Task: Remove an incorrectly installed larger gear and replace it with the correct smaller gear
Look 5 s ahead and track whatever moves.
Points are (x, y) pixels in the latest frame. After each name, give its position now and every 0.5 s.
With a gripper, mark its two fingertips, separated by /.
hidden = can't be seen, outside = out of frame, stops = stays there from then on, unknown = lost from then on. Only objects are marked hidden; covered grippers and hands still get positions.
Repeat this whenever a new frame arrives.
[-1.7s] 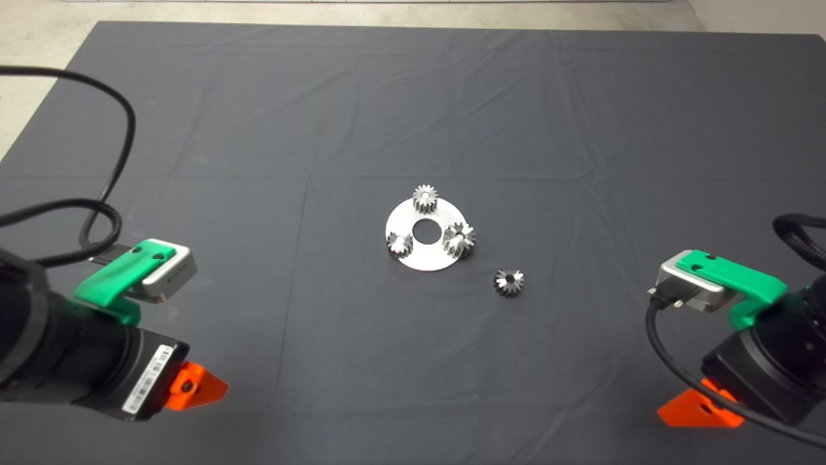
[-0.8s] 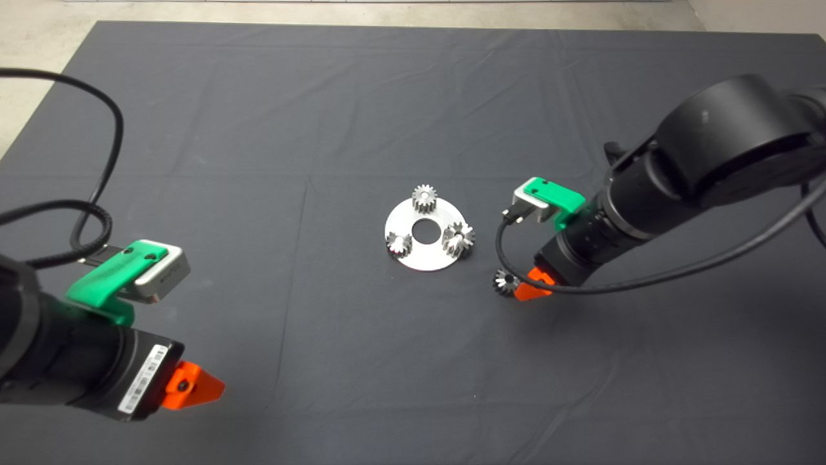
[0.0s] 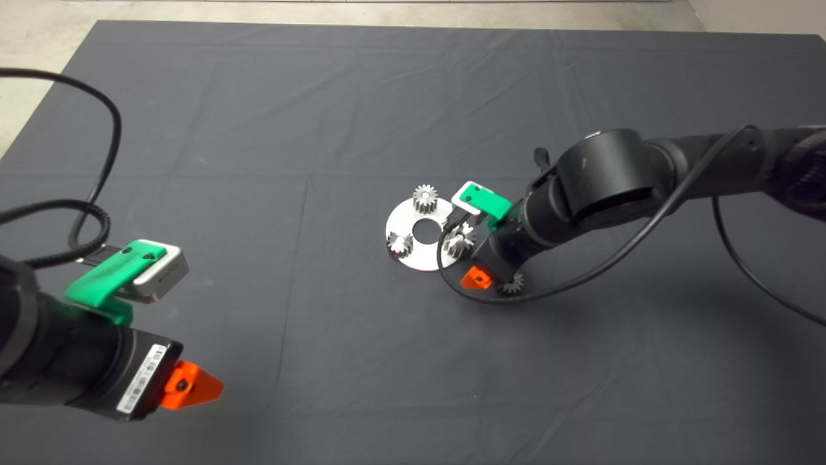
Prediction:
robot's right gripper: (467, 278)/(501, 237) (456, 266)/(492, 228) (438, 258)/(475, 221) (441, 262)/(474, 229) (446, 256)/(475, 229) (447, 252)/(474, 230) (448, 250)/(470, 233) (449, 249)/(469, 233) (449, 248)/(469, 233) (449, 223)/(469, 208) (486, 200)/(508, 187)

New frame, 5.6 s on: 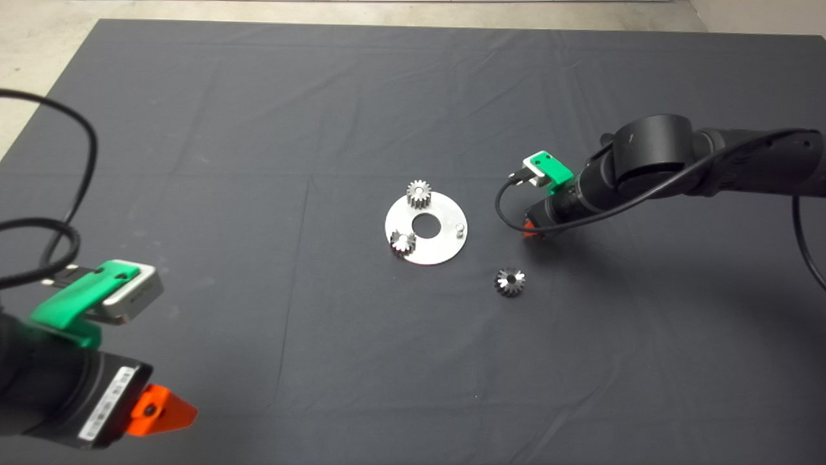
large metal gear: (536, 220) hidden (576, 226) hidden (576, 226) stops
robot's left gripper: (104, 394)/(195, 413) (81, 410)/(176, 422) (97, 404)/(188, 424) (104, 402)/(193, 424) (104, 403)/(193, 424) (101, 404)/(191, 425) stops
robot's right gripper: (532, 228)/(553, 217) (561, 230)/(585, 218) (556, 241)/(586, 223) (513, 277)/(543, 245) (488, 293)/(520, 256) (482, 285)/(517, 247) (480, 294)/(517, 255) (484, 303)/(521, 265) (484, 299)/(521, 263) stops

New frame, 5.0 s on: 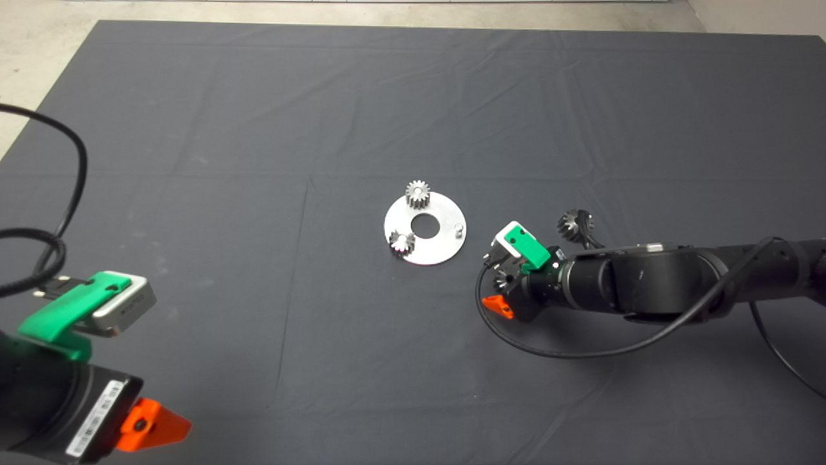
small metal gear: (510, 282) (510, 282) (510, 282) (510, 282) (510, 282) (510, 282) (507, 274) (500, 217) (468, 206) (461, 210) (459, 214)
robot's right gripper: (488, 297)/(521, 267) (490, 292)/(520, 268) (492, 294)/(518, 273) (495, 292)/(516, 274) (495, 286)/(513, 271) (495, 284)/(512, 271) (494, 279)/(511, 266) (493, 218)/(511, 206) (460, 211)/(478, 204) (446, 219)/(463, 212) (447, 221)/(464, 212)

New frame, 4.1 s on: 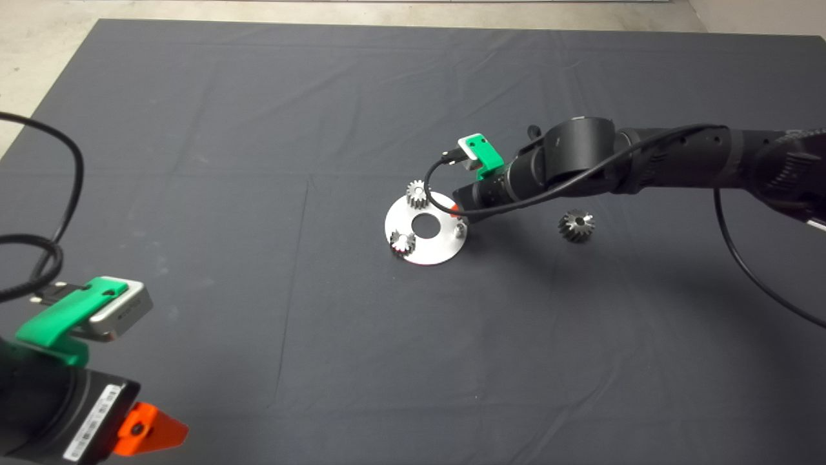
small metal gear: (463, 205) (461, 210) (458, 215) (458, 220) stops
robot's right gripper: (456, 211)/(474, 204) (446, 220)/(463, 212) (447, 221)/(464, 213) (446, 227)/(463, 218) (449, 234)/(465, 224) (452, 223)/(468, 212) (445, 228)/(461, 215) (444, 230)/(460, 217) (444, 224)/(459, 212) stops

